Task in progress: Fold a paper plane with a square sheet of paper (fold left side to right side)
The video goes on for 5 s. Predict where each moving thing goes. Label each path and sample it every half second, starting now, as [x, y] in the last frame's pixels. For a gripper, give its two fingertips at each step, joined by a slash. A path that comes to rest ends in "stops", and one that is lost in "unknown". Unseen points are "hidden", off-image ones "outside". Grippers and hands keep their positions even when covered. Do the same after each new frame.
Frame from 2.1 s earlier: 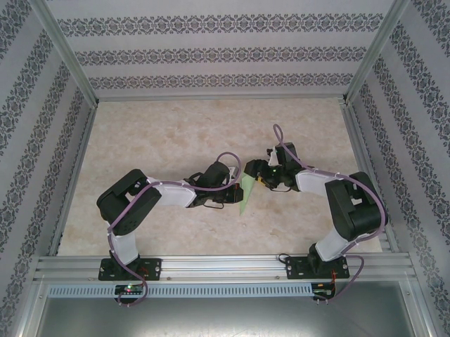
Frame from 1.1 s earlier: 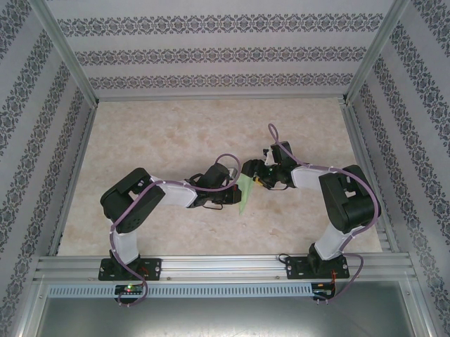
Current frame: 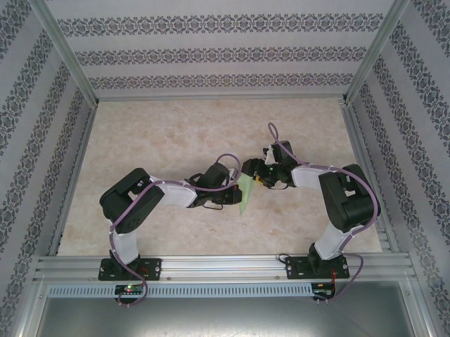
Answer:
robot's left gripper: [241, 197]/[242, 197] [244, 197]/[244, 197] [244, 197]/[244, 197] [244, 197]/[244, 197] [244, 197]/[244, 197] [244, 197]/[244, 197] [242, 192]/[246, 192] [245, 202]/[249, 202] [248, 204]/[251, 204] [253, 205]/[256, 204] [253, 205]/[256, 205]
robot's right gripper: [242, 171]/[253, 178] [243, 170]/[254, 178] [255, 171]/[259, 174] [247, 182]/[248, 182] [249, 184]/[250, 185] stops

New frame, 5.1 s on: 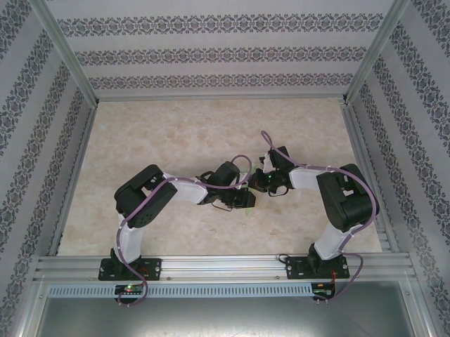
green folded paper: [250, 184] [251, 181] [252, 179] [252, 178] [253, 174] [254, 171] [252, 173] [250, 175] stops
robot's left gripper: [253, 205]/[256, 205] [254, 204]/[257, 203] [254, 202]/[257, 202] [254, 202]/[257, 202] [254, 202]/[257, 202] [250, 190]/[254, 189] [251, 189]/[255, 189] [249, 194]/[252, 194] stops
robot's right gripper: [249, 186]/[249, 186] [252, 182]/[253, 183] [257, 173]/[257, 173] [256, 172]/[257, 172] [260, 163]/[261, 164] [257, 165]/[258, 165] [253, 168]/[253, 168] [252, 169]/[252, 169] [252, 168]/[252, 168] [254, 164]/[254, 164] [257, 160]/[257, 160]

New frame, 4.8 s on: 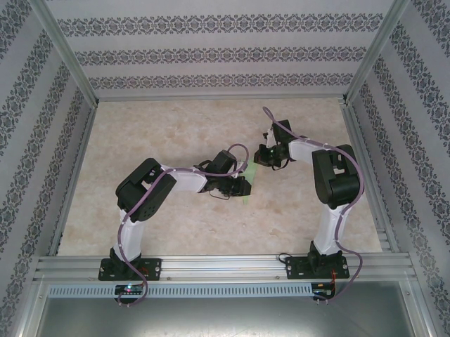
green folded paper: [249, 176] [249, 175] [250, 174] [250, 176] [250, 176] [244, 178] [238, 182] [239, 187] [237, 188] stops
robot's left gripper: [248, 194]/[251, 194] [248, 194]/[250, 194] [248, 194]/[250, 194] [241, 179]/[248, 179] [206, 173]/[220, 172] [202, 170]/[216, 169] [191, 165]/[207, 163] [192, 167]/[208, 166] [188, 164]/[208, 163] [187, 163]/[208, 162] [184, 164]/[205, 163]
robot's right gripper: [256, 161]/[256, 161] [257, 159]/[257, 159] [264, 149]/[264, 149] [268, 148]/[276, 151] [248, 177]/[264, 178] [253, 183]/[253, 183] [239, 182]/[239, 182] [257, 193]/[264, 193] [241, 201]/[257, 197] [236, 203]/[247, 200] [238, 201]/[242, 200]

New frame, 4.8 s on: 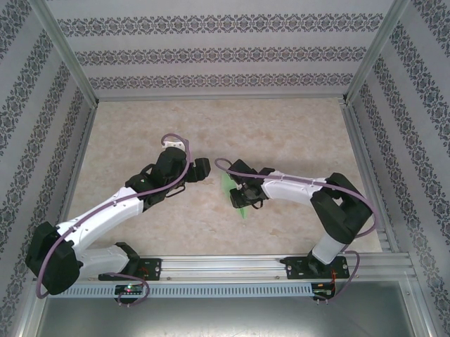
green folded paper: [236, 191] [236, 187] [236, 143] stops
robot's left gripper: [186, 164]/[206, 163] [178, 164]/[200, 163] [168, 169]/[193, 169] [169, 172]/[194, 172] [170, 172]/[195, 173] [168, 174]/[193, 174] [161, 169]/[186, 166] [132, 165]/[157, 156] [121, 168]/[147, 164] [131, 164]/[156, 164] [133, 159]/[157, 160]
robot's right gripper: [237, 202]/[242, 200] [240, 196]/[241, 196] [239, 146]/[239, 146] [239, 149]/[239, 149] [237, 152]/[238, 152] [237, 153]/[241, 152] [237, 147]/[244, 147] [270, 142]/[293, 143] [298, 164]/[321, 169] [292, 156]/[315, 158] [291, 154]/[314, 154]

